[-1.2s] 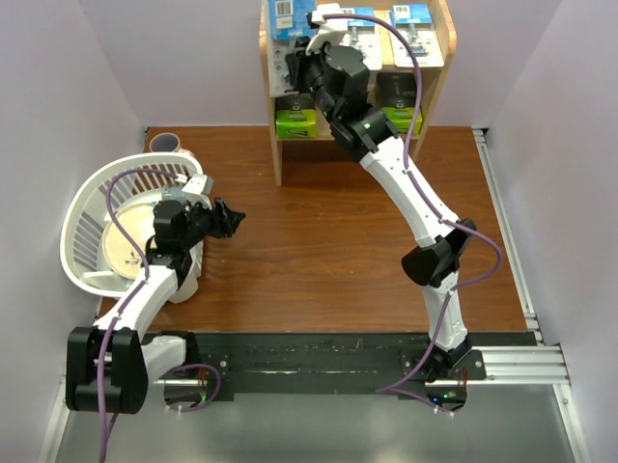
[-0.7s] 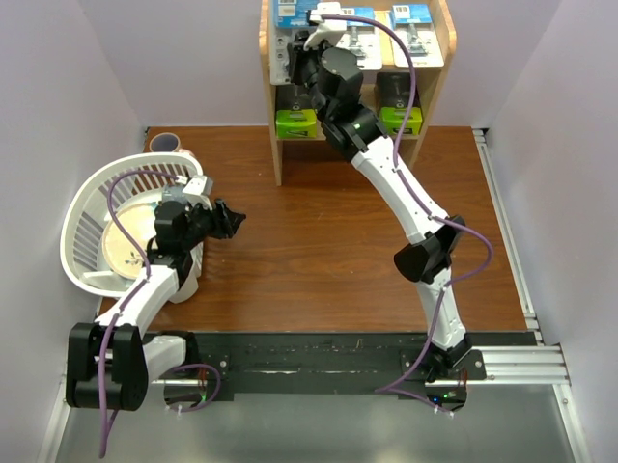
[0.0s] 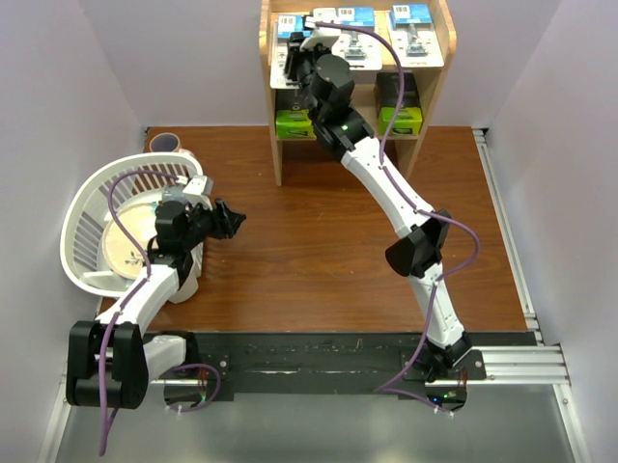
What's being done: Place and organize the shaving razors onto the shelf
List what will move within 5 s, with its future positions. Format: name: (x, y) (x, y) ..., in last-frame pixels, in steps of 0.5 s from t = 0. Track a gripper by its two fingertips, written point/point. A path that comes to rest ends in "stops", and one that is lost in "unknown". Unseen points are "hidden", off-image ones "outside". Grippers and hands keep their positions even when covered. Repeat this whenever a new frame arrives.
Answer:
robot's right gripper: (289, 39)/(299, 38) (284, 8)/(307, 2) (301, 89)/(314, 67) (299, 115)/(306, 93) (301, 105)/(306, 87) (300, 93)/(306, 76) (299, 86)/(301, 75) (298, 79)/(299, 76) (297, 76)/(297, 73) (300, 72)/(300, 70) (299, 68)/(299, 66)

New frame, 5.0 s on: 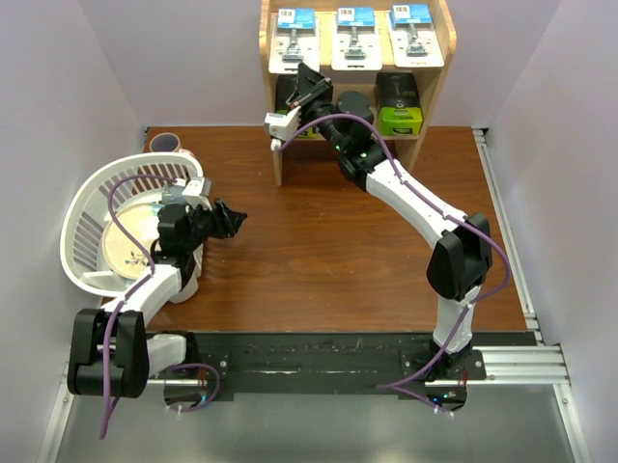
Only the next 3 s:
robot's left gripper: (232, 212)/(244, 214) (232, 212)/(244, 214) (232, 212)/(244, 214) (232, 212)/(244, 214) (245, 203)/(266, 217) (252, 197)/(271, 220) (247, 183)/(269, 205)
robot's right gripper: (299, 68)/(299, 66) (298, 66)/(298, 63) (297, 69)/(298, 55) (308, 119)/(311, 93) (318, 178)/(344, 144) (366, 226)/(399, 210) (387, 200)/(427, 189)

